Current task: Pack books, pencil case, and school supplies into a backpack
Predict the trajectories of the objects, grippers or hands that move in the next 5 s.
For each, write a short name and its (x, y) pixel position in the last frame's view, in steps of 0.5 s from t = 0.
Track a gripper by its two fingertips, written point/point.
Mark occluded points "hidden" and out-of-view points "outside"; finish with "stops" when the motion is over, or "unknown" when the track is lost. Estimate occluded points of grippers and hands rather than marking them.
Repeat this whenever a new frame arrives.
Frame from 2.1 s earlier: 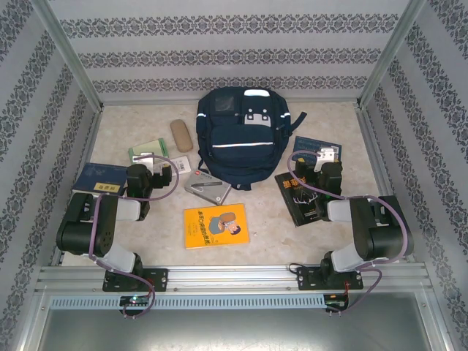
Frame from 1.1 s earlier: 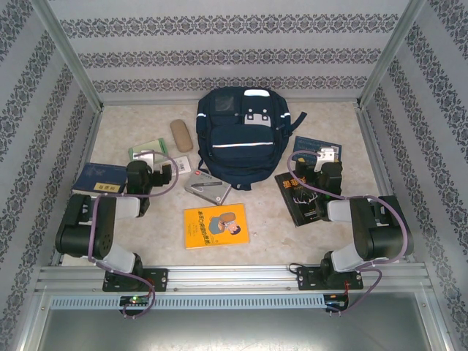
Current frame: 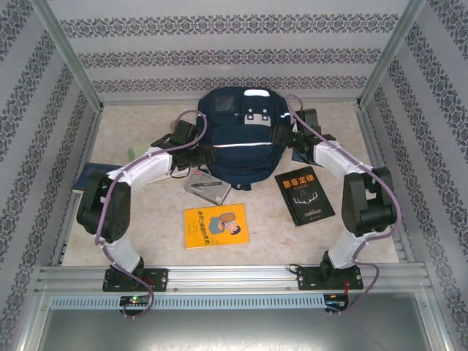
navy backpack: (243, 136) (238, 137) (233, 138) (229, 138) (229, 138) (230, 138) (230, 138) (229, 137) (221, 137) (219, 137) (216, 136)
brown glasses case: (181, 135) (179, 133) (176, 132) (174, 130) (174, 130) (174, 130) (174, 130) (171, 127) (169, 125) stops
gray compass set case: (208, 187) (195, 189) (182, 191) (172, 193) stops
light green case: (148, 154) (147, 153) (146, 152) (146, 151) (146, 151) (145, 151) (144, 150) (142, 148) stops
left gripper: (215, 160)/(214, 150) (210, 159)/(208, 149) (204, 157)/(203, 148) (202, 159)/(201, 151) (213, 172)/(211, 164) (213, 172)/(211, 166) (206, 166)/(205, 162) (196, 157)/(196, 152) (215, 180)/(215, 172) (233, 188)/(233, 181) (241, 186)/(239, 179)
right gripper: (271, 140)/(273, 129) (258, 150)/(259, 140) (245, 160)/(246, 150) (240, 165)/(240, 156) (263, 151)/(264, 145) (269, 143)/(271, 139) (269, 145)/(271, 142) (262, 154)/(263, 151) (254, 157)/(256, 154) (251, 158)/(252, 155) (247, 160)/(249, 157)

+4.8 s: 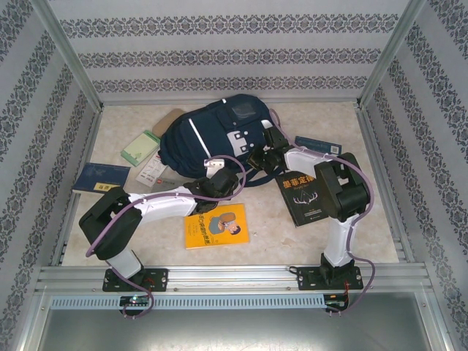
navy backpack: (217, 136) (215, 135) (215, 135) (214, 135) (214, 135) (215, 135) (225, 136) (232, 137) (239, 139) (245, 141) (251, 140)
left gripper: (237, 189)/(236, 182) (248, 181)/(244, 174) (257, 167)/(252, 162) (257, 163)/(253, 159) (256, 162)/(254, 159) (248, 162)/(246, 159) (222, 167)/(220, 164) (212, 173)/(211, 169) (222, 179)/(222, 175) (236, 185)/(236, 182) (230, 178)/(230, 175)
right gripper: (247, 162)/(249, 159) (248, 157)/(249, 154) (248, 157)/(249, 154) (247, 157)/(249, 154) (247, 157)/(249, 154) (251, 159)/(252, 156) (261, 156)/(263, 153) (268, 150)/(270, 146) (261, 159)/(264, 154) (247, 180)/(249, 176) (265, 173)/(266, 170)

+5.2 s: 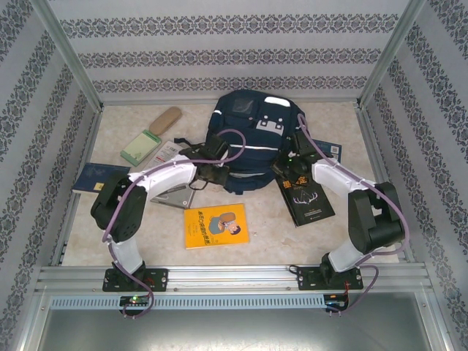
navy backpack: (254, 140) (258, 139) (249, 137) (246, 137) (246, 137) (247, 137) (248, 136) (245, 135) (240, 135) stops
left gripper: (227, 175)/(227, 172) (221, 159)/(221, 156) (225, 166)/(225, 163) (237, 176)/(237, 172) (237, 178)/(237, 174) (232, 174)/(233, 170) (221, 157)/(222, 154) (216, 149)/(216, 145) (210, 145)/(210, 140) (215, 158)/(215, 151) (246, 167)/(246, 158)
right gripper: (273, 169)/(274, 166) (287, 157)/(288, 154) (284, 146)/(286, 141) (273, 149)/(276, 142) (249, 172)/(252, 167) (253, 174)/(255, 171) (258, 173)/(259, 170) (243, 168)/(245, 165) (225, 163)/(226, 158) (264, 152)/(266, 144) (295, 167)/(298, 158)

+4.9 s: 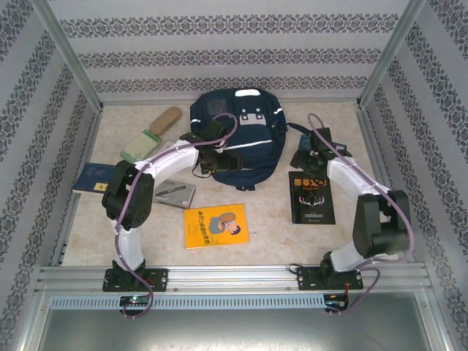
black book with antlers: (312, 197) (312, 197) (307, 196) (301, 195) (295, 192) (294, 182) (288, 160) (287, 150) (287, 146) (286, 144) (284, 143)
blue book with QR code: (322, 152) (322, 152) (322, 152) (322, 152) (322, 152) (325, 152) (333, 153) stops
left gripper: (242, 166)/(241, 157) (275, 176)/(274, 166) (279, 184)/(280, 177) (283, 192)/(286, 187) (290, 195)/(294, 192) (288, 189)/(290, 186) (283, 167)/(285, 164) (281, 157)/(283, 154) (281, 151)/(283, 148) (280, 150)/(281, 147) (276, 151)/(278, 148)
right gripper: (291, 165)/(295, 156) (320, 182)/(321, 173) (313, 187)/(315, 179) (307, 192)/(309, 186) (301, 195)/(303, 191) (296, 181)/(299, 179) (291, 159)/(294, 159) (289, 148)/(291, 149) stops

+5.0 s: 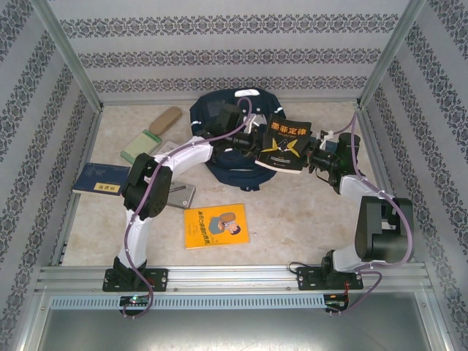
black book with antlers: (284, 143) (292, 152) (296, 159) (296, 163) (286, 163) (270, 161) (256, 157) (247, 142) hidden (246, 140) (244, 139)
blue book with QR code: (334, 154) (328, 153) (325, 152) stops
left gripper: (276, 151)/(278, 148) (257, 156)/(261, 150) (249, 164)/(255, 158) (248, 169)/(253, 165) (247, 157)/(250, 155) (245, 138)/(248, 135) (245, 122)/(247, 119) stops
right gripper: (288, 146)/(291, 146) (296, 152)/(299, 152) (299, 158)/(302, 158) (299, 162)/(302, 162) (289, 162)/(292, 162) (273, 161)/(276, 161) (259, 157)/(262, 156) (247, 143)/(250, 142) (241, 141)/(245, 139) (245, 144)/(249, 141) (250, 146)/(254, 141)

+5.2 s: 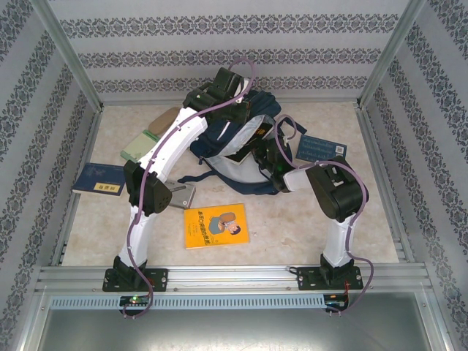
navy backpack: (239, 140) (240, 138) (239, 138) (238, 139) (235, 139) (232, 138) stops
blue book with QR code: (322, 152) (322, 152) (322, 152) (322, 152) (322, 152) (322, 153) (320, 158) (314, 169) (310, 175) (307, 175) (304, 174)
left gripper: (245, 121)/(247, 118) (246, 120)/(248, 117) (247, 121)/(249, 118) (246, 123)/(249, 120) (247, 128)/(249, 124) (251, 132)/(253, 126) (260, 134)/(262, 123) (277, 145)/(279, 135) (291, 154)/(292, 145) (299, 162)/(300, 153) (305, 167)/(306, 159)
right gripper: (251, 146)/(256, 140) (248, 141)/(253, 135) (253, 136)/(258, 131) (273, 138)/(279, 131) (297, 144)/(302, 136) (300, 145)/(304, 138) (297, 155)/(301, 149) (307, 168)/(311, 161) (312, 175)/(316, 167) (310, 172)/(314, 164) (309, 170)/(313, 162)

